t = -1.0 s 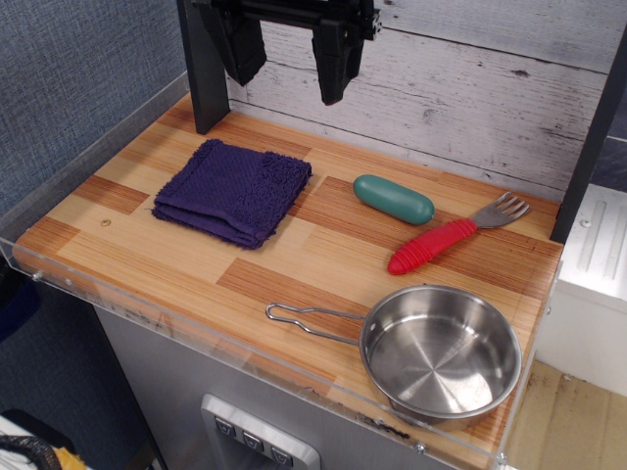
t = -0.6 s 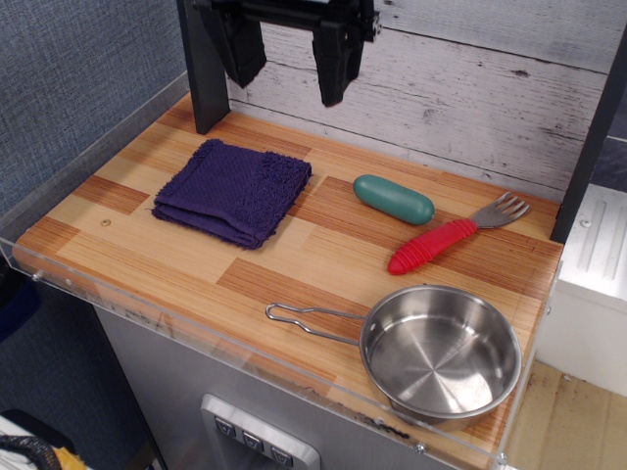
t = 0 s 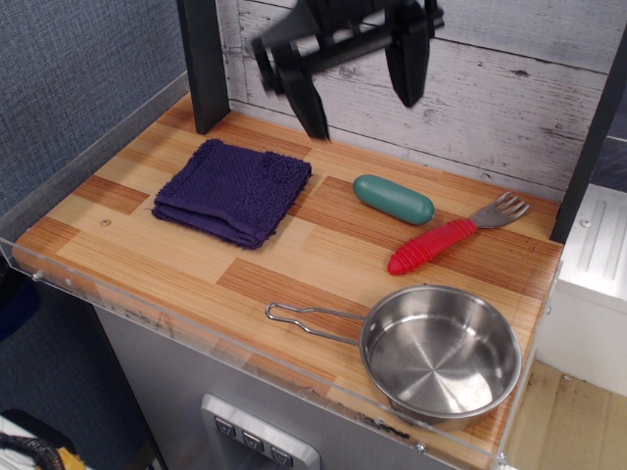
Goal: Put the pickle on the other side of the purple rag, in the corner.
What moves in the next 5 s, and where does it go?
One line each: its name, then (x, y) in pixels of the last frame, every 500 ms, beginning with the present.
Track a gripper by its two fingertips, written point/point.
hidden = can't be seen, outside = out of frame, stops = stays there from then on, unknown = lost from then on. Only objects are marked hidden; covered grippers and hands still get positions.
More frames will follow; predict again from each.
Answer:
green toy pickle: (394, 199) (394, 199) (394, 199) (392, 200) (390, 202) (392, 205) (395, 207) (384, 140) (336, 89) (202, 95) (141, 135)
black robot gripper: (321, 138)/(409, 106) (345, 178)/(410, 134) (360, 178)/(412, 140) (363, 200)/(410, 168) (364, 226)/(409, 196) (376, 232)/(413, 204) (382, 230)/(413, 206) (369, 167)/(407, 143) (320, 119)/(362, 95) (188, 127)/(229, 102) (127, 164)/(169, 142)

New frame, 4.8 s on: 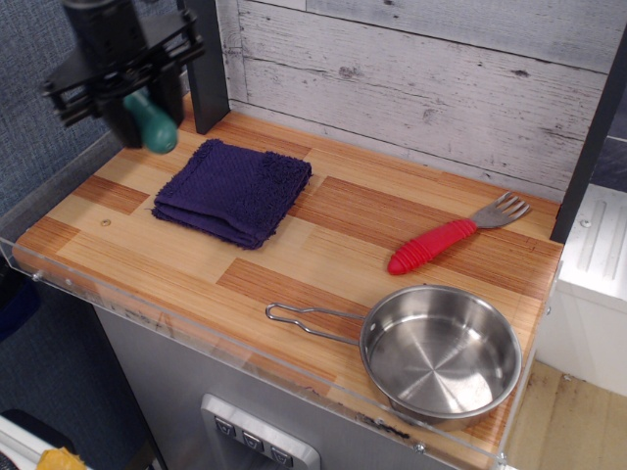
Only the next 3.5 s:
green toy pickle: (148, 118) (131, 161) (119, 193) (108, 212) (108, 221) stops
black robot gripper: (133, 148)/(175, 125) (118, 188)/(160, 168) (106, 218)/(146, 200) (93, 236)/(135, 215) (86, 238)/(139, 210) (81, 232)/(145, 201) (101, 206)/(167, 177) (140, 152)/(208, 122)

